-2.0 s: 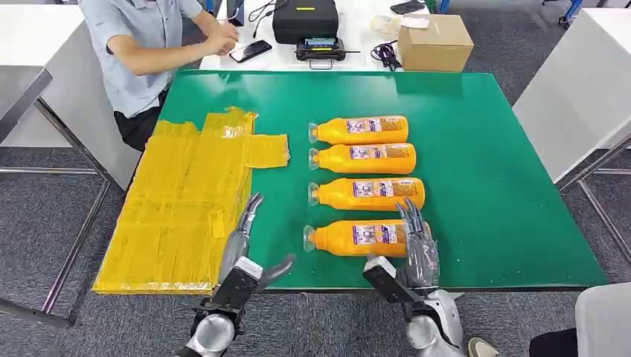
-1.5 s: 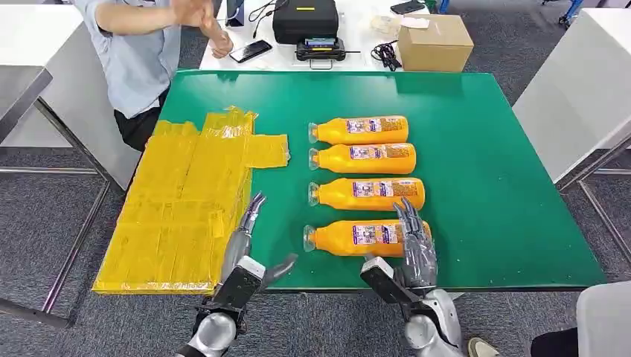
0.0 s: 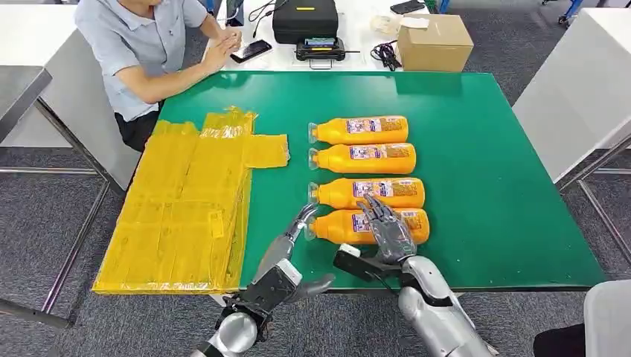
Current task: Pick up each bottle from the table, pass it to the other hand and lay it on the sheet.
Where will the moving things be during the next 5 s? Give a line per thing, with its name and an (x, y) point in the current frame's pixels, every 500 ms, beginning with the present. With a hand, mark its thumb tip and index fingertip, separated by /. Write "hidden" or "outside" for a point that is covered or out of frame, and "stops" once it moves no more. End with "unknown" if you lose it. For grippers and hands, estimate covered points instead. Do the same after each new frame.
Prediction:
orange detergent bottle: (371, 226) (369, 228) (369, 229) (369, 229) (369, 229) (369, 229) (369, 229) (368, 229) (367, 230) (359, 230) (351, 229)
left robot hand: (333, 277)/(317, 205) (336, 279)/(318, 204) (335, 278)/(317, 202) (335, 280)/(315, 206) (336, 279)/(315, 204) (338, 276)/(317, 201) (340, 275)/(319, 201) (343, 274)/(322, 200) (345, 272)/(325, 199) (345, 270)/(324, 197) (323, 250)/(286, 183)
right robot hand: (347, 252)/(359, 204) (344, 262)/(351, 210) (360, 253)/(357, 198) (382, 251)/(389, 197) (386, 251)/(392, 200) (386, 252)/(388, 204) (385, 250)/(389, 208) (386, 249)/(390, 210) (386, 247)/(392, 212) (380, 249)/(384, 214) (376, 252)/(380, 217)

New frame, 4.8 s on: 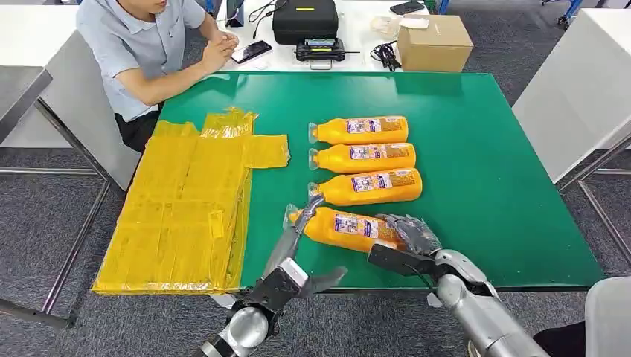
orange detergent bottle: (353, 230) (349, 227) (364, 217) (356, 205) (330, 211) (300, 232) (294, 242) (292, 244) (294, 243) (289, 236) (270, 216)
left robot hand: (345, 269)/(322, 196) (299, 231)/(248, 171) (267, 239)/(231, 190) (267, 258)/(271, 223) (274, 258)/(286, 229) (279, 250)/(281, 219) (285, 250)/(290, 217) (288, 248)/(294, 217) (292, 247)/(294, 217) (300, 241)/(285, 205) (291, 235)/(278, 189)
right robot hand: (376, 251)/(379, 216) (377, 254)/(381, 219) (386, 256)/(394, 213) (372, 249)/(386, 204) (352, 255)/(360, 207) (333, 272)/(333, 221) (327, 280)/(325, 229) (324, 282)/(322, 231) (322, 282)/(318, 226) (323, 282)/(326, 218) (329, 278)/(336, 214)

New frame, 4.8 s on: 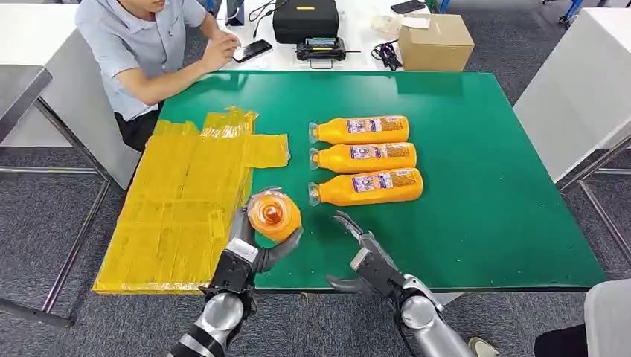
orange detergent bottle: (273, 216) (264, 215) (241, 213) (219, 211) (206, 210) (203, 216) stops
left robot hand: (300, 229)/(278, 189) (272, 247)/(277, 189) (259, 239)/(263, 190) (245, 231)/(249, 191) (238, 229)/(243, 190) (244, 224)/(243, 184) (246, 222)/(241, 182) (256, 215)/(252, 174) (265, 198)/(270, 160) (284, 205)/(248, 150) (295, 215)/(252, 160)
right robot hand: (328, 278)/(334, 215) (329, 279)/(338, 213) (328, 277)/(336, 212) (327, 276)/(335, 210) (324, 272)/(332, 208) (325, 266)/(334, 205) (328, 264)/(337, 203) (330, 267)/(340, 205) (334, 257)/(352, 197) (359, 228)/(391, 191) (368, 228)/(407, 183)
human hand on the left: (227, 40)/(238, 40) (226, 40)/(235, 38) (225, 40)/(234, 39) (225, 40)/(233, 40) (225, 40)/(233, 41) (226, 42)/(233, 43) (226, 42)/(234, 43) (225, 41)/(233, 42) (223, 40)/(231, 41) (223, 72)/(231, 78) (272, 146)/(287, 155)
human hand on the right: (226, 35)/(237, 43) (225, 35)/(235, 43) (224, 36)/(234, 44) (224, 36)/(233, 44) (224, 37)/(233, 44) (225, 39)/(233, 46) (225, 39)/(234, 46) (224, 38)/(233, 45) (223, 37)/(232, 45) (175, 64)/(175, 75) (141, 103)/(137, 114)
bystander's hand: outside outside outside (554, 125)/(537, 144) (546, 134)/(529, 152) (551, 132)/(533, 151) (595, 101)/(579, 121) outside outside outside outside

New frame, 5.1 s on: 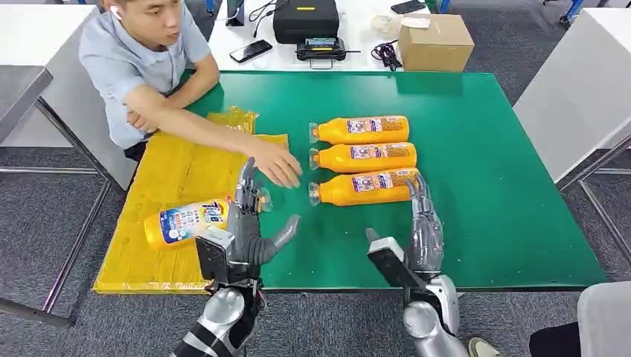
orange detergent bottle: (203, 220) (203, 220) (203, 220) (203, 220) (210, 172) (211, 138) (203, 125) (198, 116) stops
orange detergent bottle: (368, 187) (370, 202) (373, 216) (376, 231) (376, 231) (376, 232) (378, 232) (379, 231) (380, 226) (381, 222) (382, 219)
left robot hand: (297, 217)/(254, 163) (303, 222)/(262, 167) (309, 227)/(270, 171) (315, 233)/(278, 175) (317, 234)/(282, 178) (319, 239)/(287, 183) (324, 249)/(296, 191) (328, 256)/(305, 195) (332, 258)/(314, 196) (336, 260)/(323, 196) (335, 252)/(316, 192)
right robot hand: (369, 230)/(408, 181) (366, 238)/(397, 190) (364, 247)/(385, 199) (361, 255)/(374, 207) (362, 255)/(377, 205) (365, 254)/(383, 205) (371, 254)/(390, 209) (378, 252)/(396, 210) (386, 247)/(401, 209) (393, 242)/(406, 208) (397, 242)/(409, 208)
human hand on the left: (284, 163)/(301, 173) (288, 176)/(301, 191) (292, 188)/(302, 209) (296, 201)/(303, 227) (248, 158)/(250, 182) (217, 127)/(214, 148) (211, 114)/(204, 130) (212, 101)/(206, 114) (225, 90)/(225, 100) (238, 79)/(245, 86) (244, 76)/(253, 80)
human hand on the right: (135, 111)/(131, 122) (135, 112)/(131, 123) (136, 113)/(132, 124) (136, 114)/(132, 125) (136, 110)/(130, 119) (149, 92)/(145, 100) (182, 54)/(183, 62) (206, 36)/(211, 44) (218, 48)/(225, 55) (231, 61)/(238, 66) (236, 66)/(244, 71)

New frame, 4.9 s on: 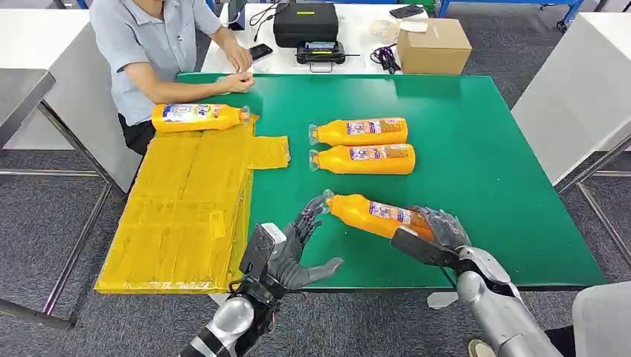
orange detergent bottle: (385, 219) (373, 217) (367, 217) (354, 210) (323, 208) (302, 212) (295, 210) (288, 210) (282, 209) (246, 211) (203, 214)
left robot hand: (341, 260)/(327, 196) (310, 220)/(271, 176) (315, 233)/(291, 200) (327, 245)/(313, 214) (315, 227)/(298, 196) (308, 220)/(293, 184) (302, 216)/(296, 186) (292, 224)/(295, 186) (282, 233)/(293, 185) (256, 232)/(265, 188) (225, 228)/(230, 192)
right robot hand: (398, 240)/(410, 207) (393, 253)/(402, 213) (385, 255)/(395, 214) (372, 248)/(383, 206) (348, 247)/(354, 200) (331, 250)/(333, 202) (326, 250)/(330, 202) (333, 256)/(339, 204) (340, 263)/(348, 205) stops
bystander's hand: outside outside outside outside outside outside outside outside (621, 91)/(607, 111) (591, 106)/(577, 126) (554, 125)/(538, 144)

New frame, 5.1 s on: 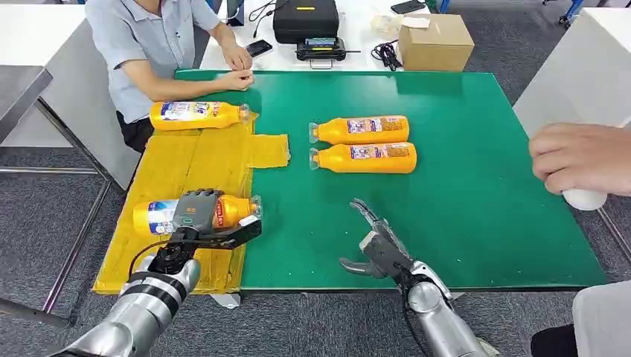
orange detergent bottle: (194, 215) (195, 213) (198, 203) (200, 204) (205, 205) (209, 206) stops
orange detergent bottle: (365, 158) (365, 158) (365, 158) (365, 158) (365, 158) (365, 158) (365, 158) (365, 158) (368, 179) (372, 206) (375, 222)
left robot hand: (219, 228)/(223, 192) (220, 227)/(225, 190) (229, 219)/(231, 180) (235, 219)/(238, 180) (253, 218)/(258, 174) (271, 217)/(278, 167) (287, 219)/(286, 164) (303, 226)/(270, 164) (313, 233)/(273, 169) (321, 240)/(282, 174) (326, 245)/(288, 177)
right robot hand: (340, 259)/(350, 203) (341, 259)/(352, 203) (342, 260)/(354, 203) (344, 259)/(355, 202) (345, 263)/(357, 205) (347, 266)/(359, 208) (350, 263)/(366, 205) (377, 250)/(403, 196) (386, 250)/(412, 198) (390, 254)/(411, 202) (392, 256)/(411, 205)
human hand on the left: (245, 73)/(253, 77) (245, 74)/(253, 78) (245, 74)/(253, 78) (245, 74)/(253, 78) (245, 73)/(254, 77) (245, 72)/(254, 76) (240, 74)/(248, 80) (305, 132)/(308, 147) (293, 165)/(290, 182) (258, 188)/(247, 204) (237, 202)/(222, 218)
human hand on the right: (234, 64)/(242, 70) (235, 65)/(243, 71) (235, 65)/(243, 71) (236, 65)/(244, 71) (236, 65)/(244, 71) (236, 64)/(244, 70) (169, 70)/(165, 79) (142, 102)/(136, 115) (141, 111)/(135, 125) stops

